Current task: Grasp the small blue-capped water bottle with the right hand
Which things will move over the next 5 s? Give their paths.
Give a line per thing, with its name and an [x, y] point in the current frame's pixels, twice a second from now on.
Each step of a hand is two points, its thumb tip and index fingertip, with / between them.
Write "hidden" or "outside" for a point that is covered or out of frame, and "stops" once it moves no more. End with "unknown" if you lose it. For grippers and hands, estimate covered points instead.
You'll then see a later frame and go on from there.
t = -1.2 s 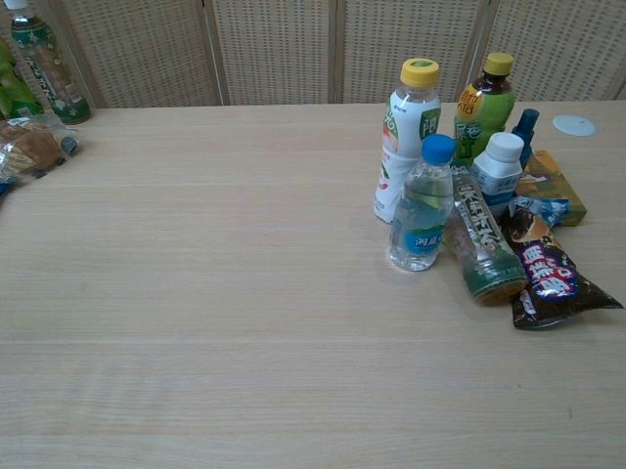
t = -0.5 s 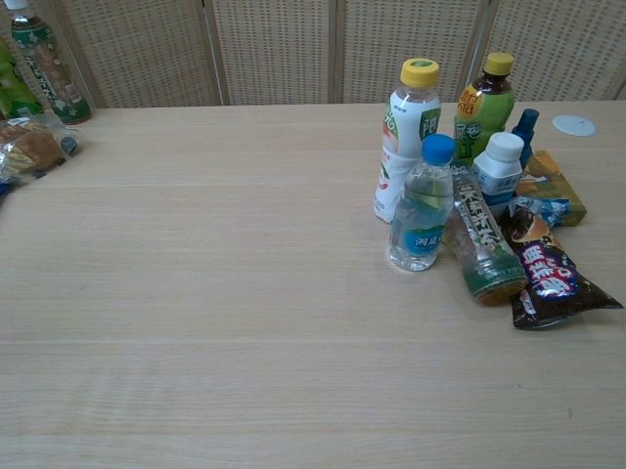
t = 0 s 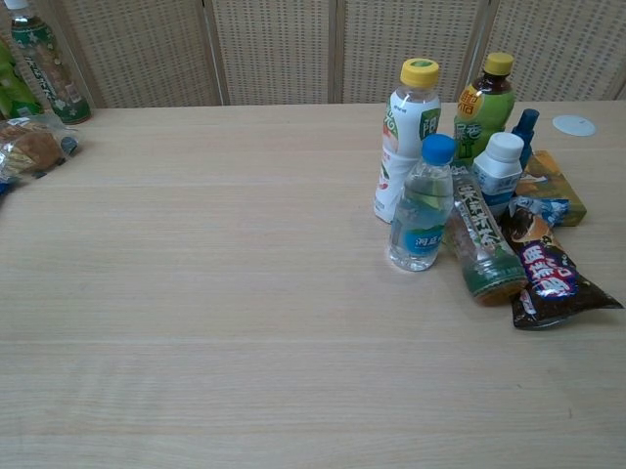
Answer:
small blue-capped water bottle: [423, 205] [423, 205] [423, 205] [423, 205] [422, 205] [414, 204] [420, 211] [430, 224] [433, 227] [446, 243] [446, 249]
right robot hand: outside [573, 227]/[539, 102] [532, 235]/[502, 122] [478, 234]/[455, 127] [445, 231]/[425, 131] [417, 237]/[402, 141] [424, 235]/[409, 143] [444, 244]/[429, 145] [441, 244]/[425, 143] [453, 266]/[440, 158] [436, 279]/[423, 176]

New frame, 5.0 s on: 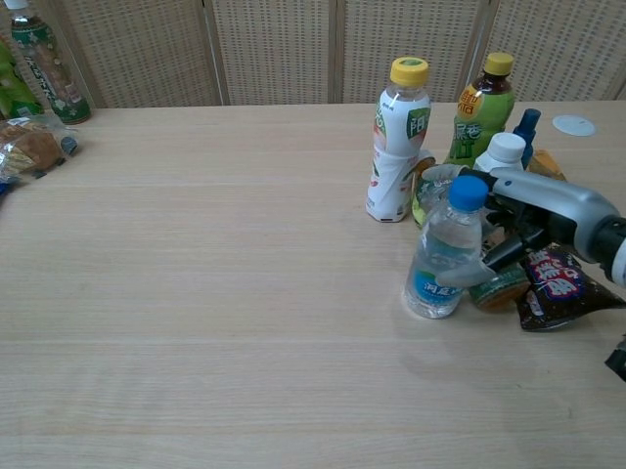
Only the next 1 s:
small blue-capped water bottle: [446, 249] [456, 259] [486, 231]
right robot hand: [436, 279]/[423, 176] [431, 262]/[436, 225] [460, 231]/[468, 197]

